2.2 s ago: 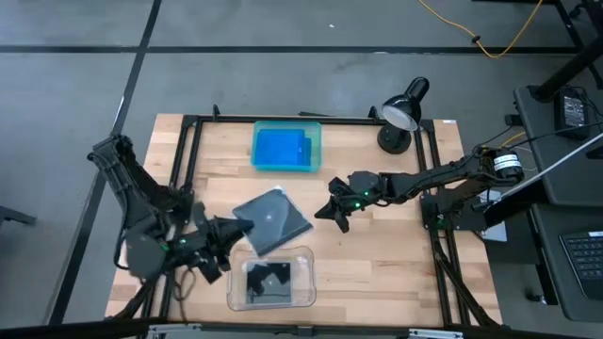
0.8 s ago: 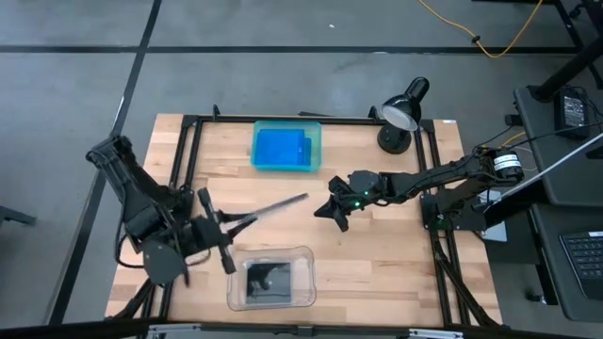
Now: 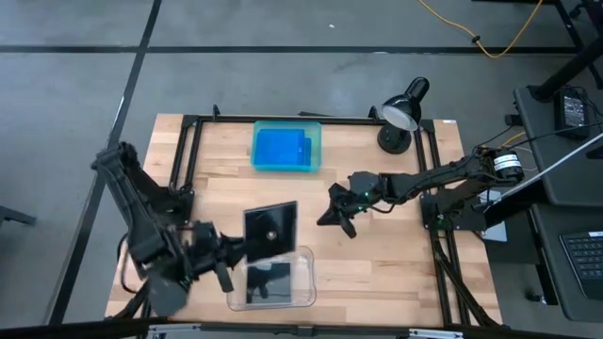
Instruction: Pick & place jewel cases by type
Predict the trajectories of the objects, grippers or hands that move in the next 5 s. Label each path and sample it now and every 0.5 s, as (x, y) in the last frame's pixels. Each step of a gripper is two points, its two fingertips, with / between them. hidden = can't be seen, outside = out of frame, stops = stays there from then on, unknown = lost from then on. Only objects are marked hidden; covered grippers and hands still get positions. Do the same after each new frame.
black CD jewel case: (270, 232) (274, 261) (277, 282) (276, 280) (275, 279) (271, 283) (268, 288) (264, 287) (254, 300) (255, 307) (253, 308)
clear plastic container: (271, 279) (271, 279) (271, 279) (271, 279) (271, 279) (271, 280) (272, 280) (272, 282) (268, 295) (266, 298) (262, 299)
robot's left gripper: (255, 238)/(255, 239) (271, 276)/(272, 277) (266, 284)/(266, 285) (264, 283)/(264, 284) (262, 283)/(263, 284) (262, 283)/(264, 285) (259, 284)/(264, 288) (255, 283)/(257, 285) (246, 293)/(247, 293) (248, 309)/(249, 311) (246, 313)/(247, 316)
robot's right gripper: (317, 223)/(317, 223) (324, 239)/(324, 239) (327, 243)/(326, 243) stops

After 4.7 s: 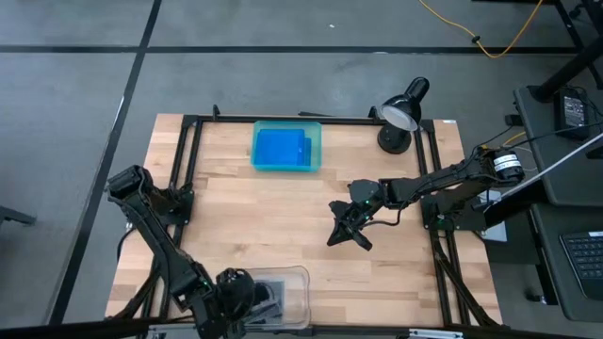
robot's left gripper: (249, 311)/(249, 313) (243, 310)/(244, 317) (240, 297)/(243, 312) (238, 265)/(242, 280) (232, 216)/(233, 221) (210, 156)/(210, 156) (222, 185)/(222, 185) (234, 184)/(234, 184) (236, 174)/(236, 174) (240, 180)/(240, 180) (240, 195)/(240, 196)
robot's right gripper: (328, 245)/(328, 245) (328, 245)/(328, 244) (329, 245)/(329, 245) (331, 245)/(330, 245) (330, 216)/(330, 215) (383, 141)/(383, 141) (397, 163)/(397, 163) (392, 154)/(392, 154) (392, 154)/(392, 154) (392, 156)/(392, 155) (380, 168)/(380, 168)

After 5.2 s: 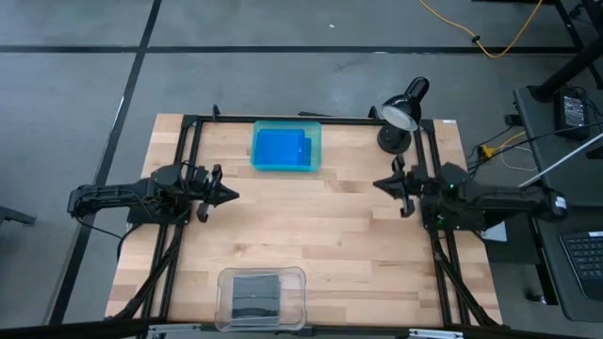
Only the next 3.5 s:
robot's right gripper: (373, 181)/(373, 181) (384, 189)/(384, 189) (379, 193)/(379, 193) stops

